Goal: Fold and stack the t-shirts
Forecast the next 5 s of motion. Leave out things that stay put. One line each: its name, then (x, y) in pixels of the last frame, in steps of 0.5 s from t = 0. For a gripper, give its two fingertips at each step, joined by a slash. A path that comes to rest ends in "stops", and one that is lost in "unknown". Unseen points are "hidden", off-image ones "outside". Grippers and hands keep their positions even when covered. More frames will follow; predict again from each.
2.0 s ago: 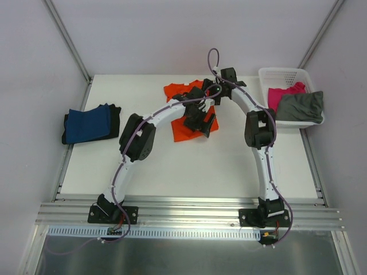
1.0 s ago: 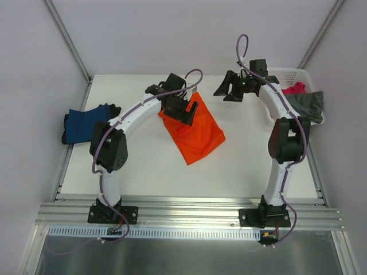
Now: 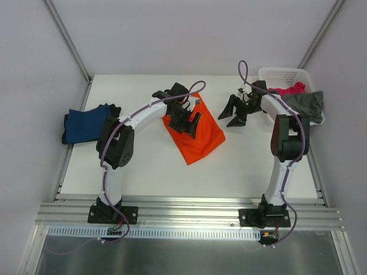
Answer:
robot's left gripper: (182, 133)/(195, 138) (183, 135)/(196, 139) (183, 129)/(195, 132) (181, 129)/(194, 132) (179, 126)/(194, 130) (167, 111)/(185, 117) (159, 140)/(176, 143) (159, 142)/(176, 144) (162, 153)/(177, 152) (167, 156)/(180, 153) (169, 158)/(181, 155)
robot's right gripper: (219, 119)/(227, 126) (216, 129)/(223, 137) (217, 133)/(223, 142) (216, 142)/(223, 150) (219, 148)/(228, 154) (211, 136)/(220, 140) (205, 141)/(214, 145) (206, 142)/(216, 146) (218, 151)/(227, 156) (215, 148)/(223, 154) (217, 151)/(224, 157)

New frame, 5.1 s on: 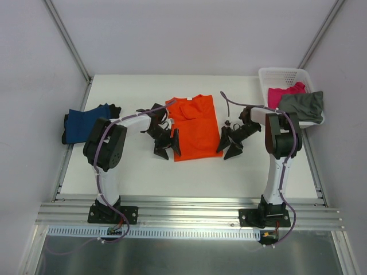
orange t-shirt: (195, 128) (195, 128) (196, 127) (198, 124) (197, 118) (199, 115) (199, 111) (198, 110) (198, 122) (197, 143) (200, 143)
robot's left gripper: (169, 158)/(181, 155) (175, 160)/(183, 157) (179, 158)/(179, 158) (178, 142)/(178, 142) (178, 125)/(179, 125) (177, 113)/(178, 113) (177, 106)/(177, 106) (174, 119)/(174, 119) (170, 131)/(170, 131) (166, 140)/(167, 140) (176, 126)/(176, 126)
robot's right gripper: (217, 152)/(224, 158) (217, 153)/(219, 155) (218, 153)/(218, 153) (220, 145)/(220, 145) (218, 128)/(218, 128) (221, 110)/(222, 110) (219, 102)/(219, 102) (220, 114)/(220, 114) (223, 131)/(223, 131) (221, 147)/(222, 147) (224, 147)/(224, 147)

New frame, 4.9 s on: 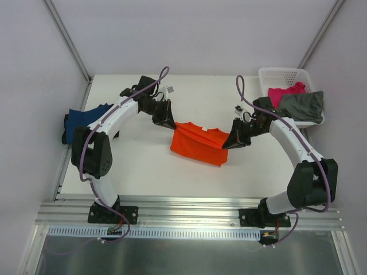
orange t-shirt: (200, 144) (203, 140) (207, 139) (207, 139) (207, 139) (207, 139) (203, 139) (190, 134) (174, 128) (146, 125) (122, 121)
robot's left gripper: (175, 127)/(176, 127) (182, 119)/(182, 119) (177, 118)/(191, 117) (168, 120)/(182, 119) (168, 128)/(181, 124) (172, 133)/(184, 126) (177, 135)/(189, 127) (189, 138)/(190, 138) (164, 126)/(165, 125) (132, 125)/(132, 125) (117, 114)/(117, 114)
robot's right gripper: (223, 148)/(223, 148) (229, 136)/(229, 136) (228, 124)/(237, 129) (228, 126)/(238, 130) (232, 135)/(242, 139) (229, 140)/(239, 145) (218, 138)/(227, 143) (215, 137)/(224, 144) (221, 133)/(230, 139) (225, 129)/(235, 135) (226, 132)/(236, 138)

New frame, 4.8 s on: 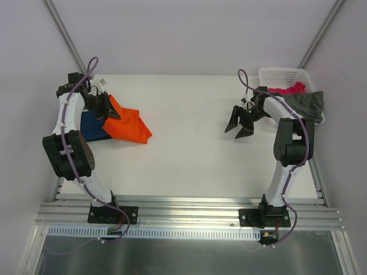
orange t-shirt: (126, 123) (113, 117) (101, 112) (93, 112) (92, 114) (93, 115) (90, 116) (89, 116) stops
robot's left gripper: (119, 118)/(120, 118) (106, 112)/(107, 112) (91, 108)/(92, 108) (78, 108)/(79, 108) (78, 115)/(79, 114) (79, 113)/(80, 113) (77, 115)/(78, 115) (71, 119)/(72, 119) (82, 90)/(103, 92) (102, 82)/(123, 89) (96, 115)/(117, 115)
robot's right gripper: (226, 132)/(235, 137) (226, 132)/(236, 138) (224, 132)/(234, 138) (222, 133)/(233, 138) (222, 133)/(232, 138) (222, 134)/(232, 139) (222, 135)/(232, 140) (222, 135)/(232, 140) (221, 135)/(232, 139) (224, 131)/(235, 135) (228, 116)/(239, 119)

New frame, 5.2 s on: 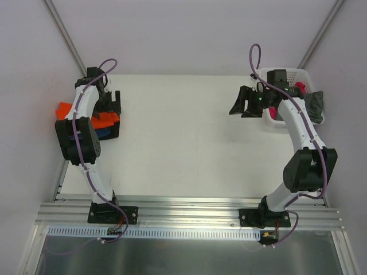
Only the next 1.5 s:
robot's left gripper: (100, 117)/(119, 116) (108, 130)/(126, 128) (103, 112)/(122, 111) (115, 57)/(132, 54)
robot's right gripper: (230, 113)/(241, 116) (234, 119)/(245, 123) (234, 119)/(245, 123) (251, 83)/(265, 85)

